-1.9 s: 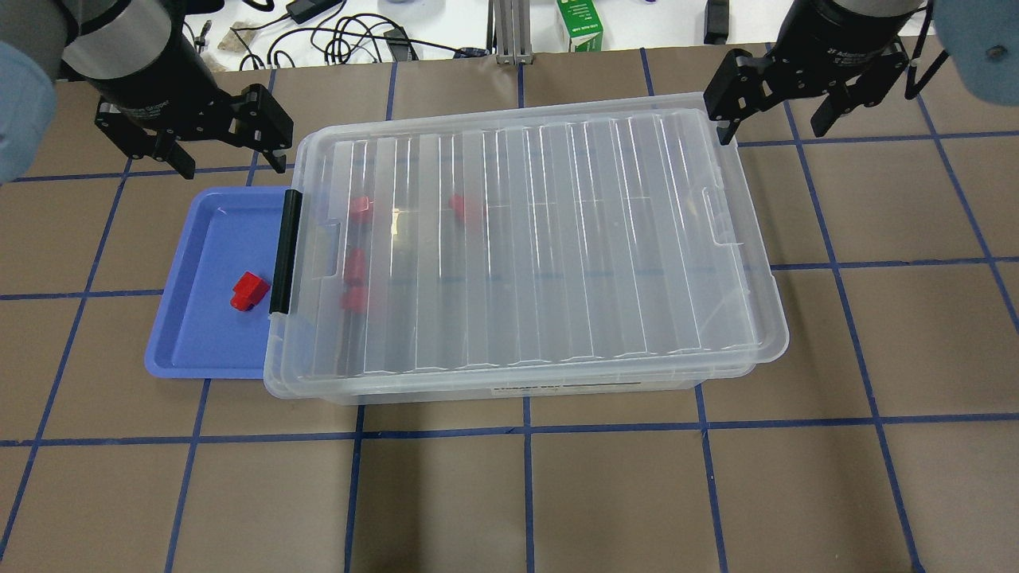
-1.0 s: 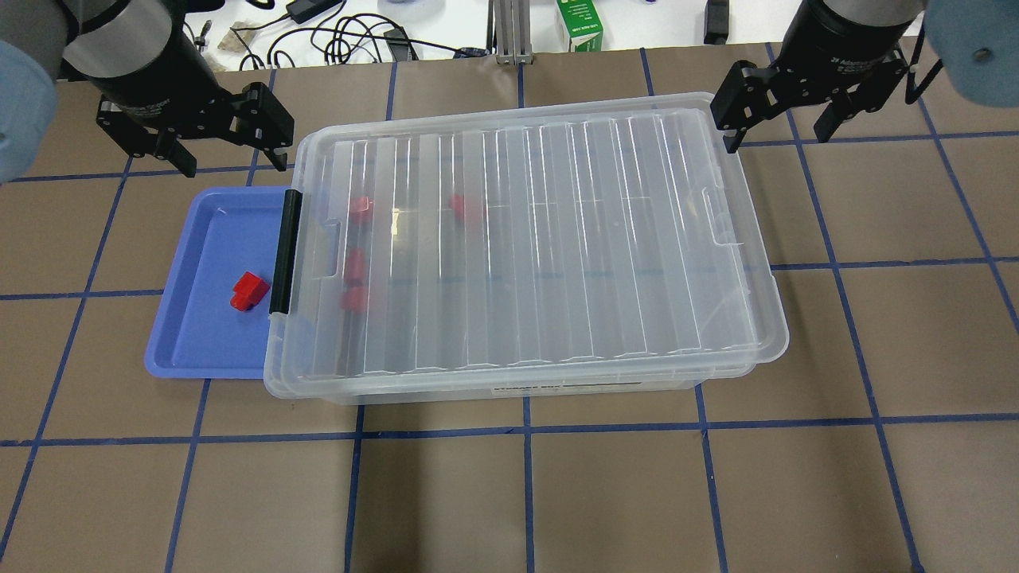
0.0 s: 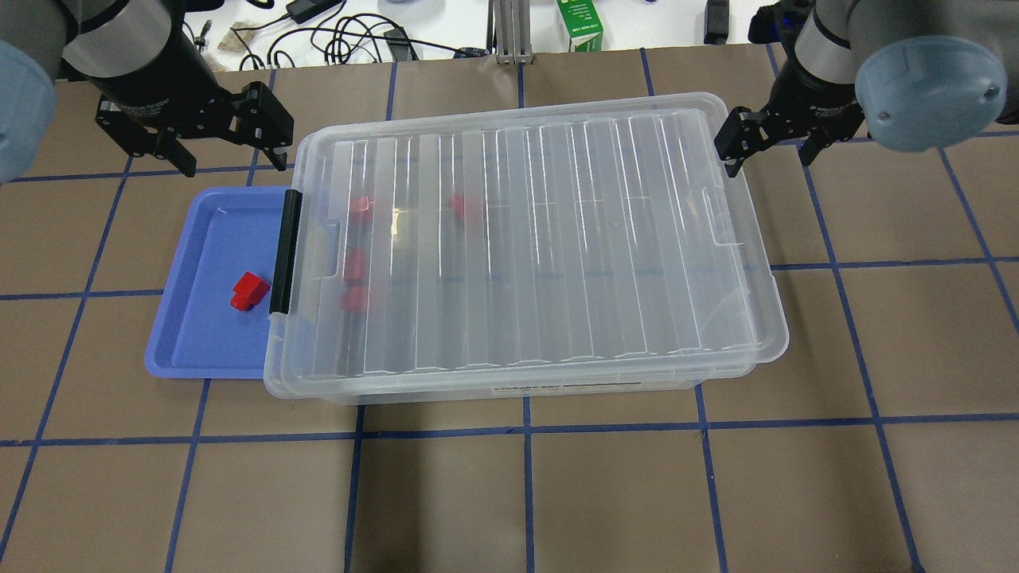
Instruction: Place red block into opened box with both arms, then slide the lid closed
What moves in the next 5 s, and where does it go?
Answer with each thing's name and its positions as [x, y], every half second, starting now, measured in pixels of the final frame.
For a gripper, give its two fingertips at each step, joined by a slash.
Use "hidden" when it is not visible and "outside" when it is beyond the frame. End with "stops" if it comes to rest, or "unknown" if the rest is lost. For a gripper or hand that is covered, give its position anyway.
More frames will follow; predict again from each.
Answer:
clear plastic lid: [522, 247] [522, 247] [543, 246] [574, 244] [632, 241] [668, 240] [678, 240] [687, 240] stops
robot's left gripper: [197, 170]/[280, 163] [197, 169]/[280, 163] [197, 170]/[281, 164] [197, 171]/[280, 164] [181, 172]/[262, 169] [159, 216]/[227, 212] [167, 241]/[220, 239] [194, 249]/[239, 256] [217, 268]/[257, 275] [228, 283]/[267, 289] [241, 288]/[265, 292]
robot's right gripper: [732, 169]/[800, 159] [727, 183]/[792, 173] [739, 185]/[803, 174] [783, 184]/[847, 173] [838, 184]/[904, 174] [873, 184]/[940, 176] [896, 187]/[965, 182] [897, 183]/[966, 179] [907, 150]/[981, 144] [953, 137]/outside [940, 136]/outside

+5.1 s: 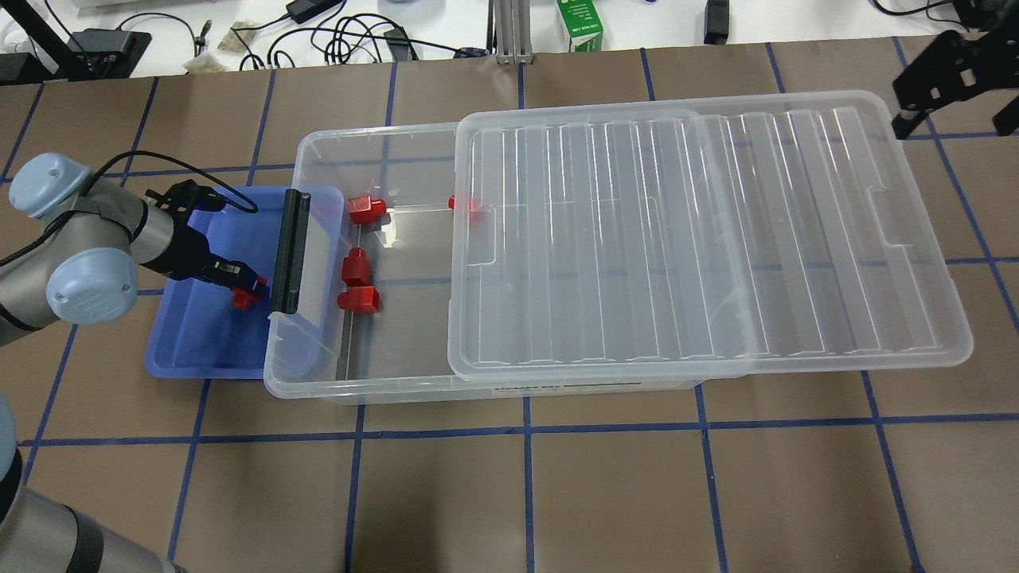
red block: [248, 291] [228, 274] [269, 254] [317, 233] [352, 229] [368, 247] [385, 276] [392, 288] stops
robot's left gripper: [245, 288]/[262, 291] [230, 273]/[247, 275] [187, 226]/[207, 226] [283, 206]/[307, 204] [358, 235]/[382, 233] [367, 249]/[389, 248] [360, 245]/[397, 243] [344, 212]/[389, 209] [287, 158]/[359, 154] [223, 156]/[304, 153] [214, 162]/[294, 156]
robot's right gripper: [906, 131]/[1000, 128] [758, 95]/[848, 95] [721, 91]/[809, 90] [714, 93]/[802, 92] [715, 94]/[803, 93] [715, 95]/[802, 94] [714, 94]/[801, 93] [713, 93]/[800, 92] [713, 92]/[800, 92] [713, 92]/[800, 92] [785, 83]/[871, 78]

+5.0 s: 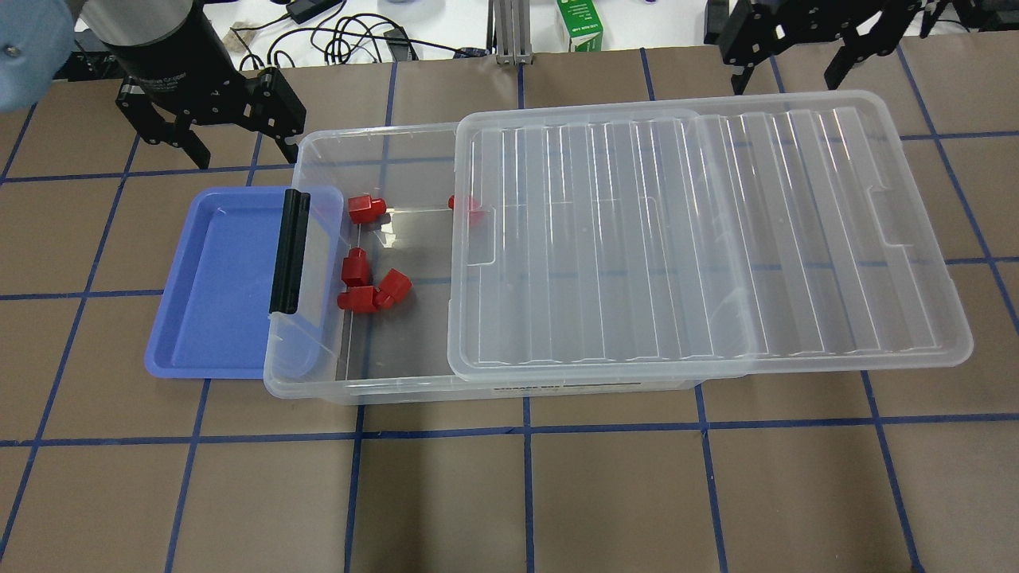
clear plastic lid: [694, 240] [694, 240] [694, 240] [690, 240] [659, 241] [606, 244] [556, 246] [523, 247] stops
robot's right gripper: [778, 84]/[864, 78] [961, 126]/outside [944, 201]/[1012, 196] [931, 215]/[998, 210] [893, 216]/[958, 211] [832, 216]/[896, 210] [778, 211]/[842, 205] [753, 214]/[817, 204] [773, 182]/[840, 172] [827, 133]/[910, 121] [780, 146]/[871, 141]

